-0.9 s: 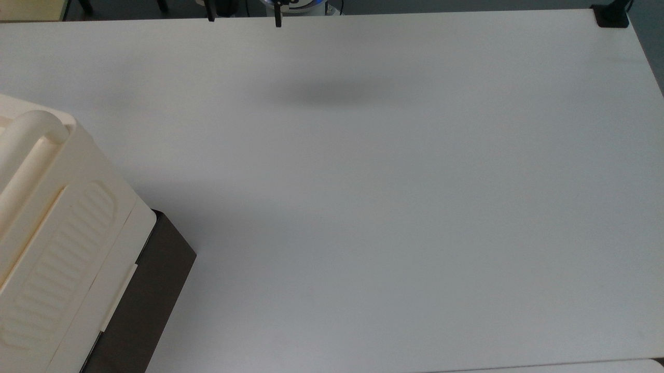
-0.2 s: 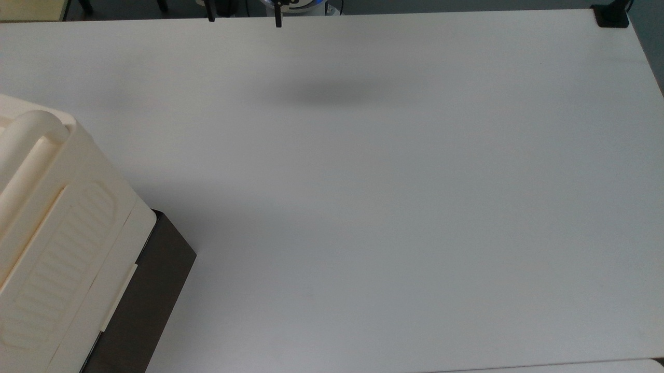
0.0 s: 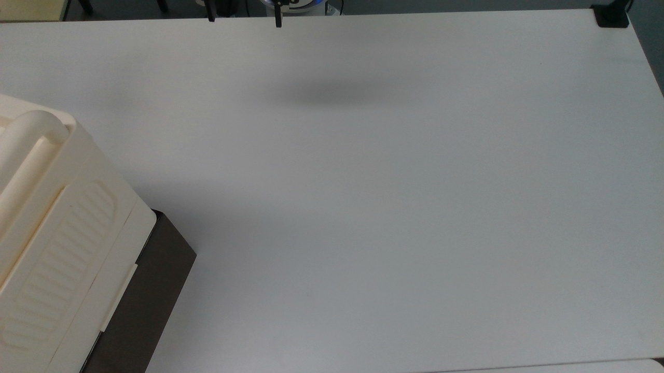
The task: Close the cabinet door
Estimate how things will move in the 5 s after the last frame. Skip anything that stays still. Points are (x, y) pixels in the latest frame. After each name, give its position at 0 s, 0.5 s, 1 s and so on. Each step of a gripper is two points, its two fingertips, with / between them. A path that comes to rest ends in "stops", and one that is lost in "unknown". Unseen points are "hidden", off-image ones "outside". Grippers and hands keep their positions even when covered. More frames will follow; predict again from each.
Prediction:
cream plastic cabinet door: hidden hidden hidden hidden hidden hidden hidden hidden (8, 31) (24, 38) (47, 58)
black robot gripper: (212, 21)/(278, 26) (212, 21)/(278, 26) (187, 16)/(227, 18) outside outside outside outside outside outside outside (0, 34)/(4, 34)

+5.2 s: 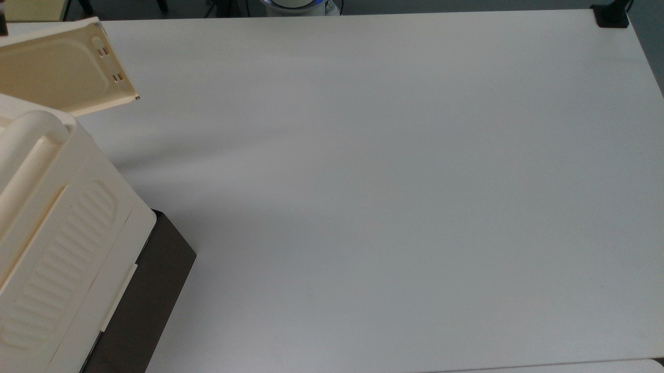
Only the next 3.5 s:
black robot gripper: (0, 34)/(4, 34) outside outside outside (107, 82)/(116, 81) (182, 35)/(193, 35) (221, 17)/(254, 17) (203, 17)/(265, 20)

